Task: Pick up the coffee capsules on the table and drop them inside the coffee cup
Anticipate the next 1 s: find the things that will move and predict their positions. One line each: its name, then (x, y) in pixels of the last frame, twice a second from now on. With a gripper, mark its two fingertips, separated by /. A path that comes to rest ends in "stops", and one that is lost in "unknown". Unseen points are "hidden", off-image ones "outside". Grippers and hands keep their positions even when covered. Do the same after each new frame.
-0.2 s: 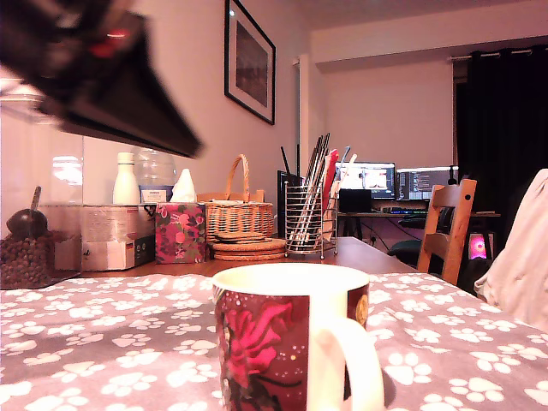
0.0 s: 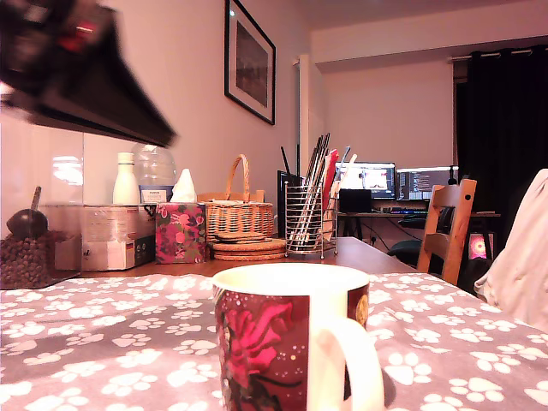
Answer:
gripper: (167, 137)/(168, 137) (69, 134)/(69, 134) outside

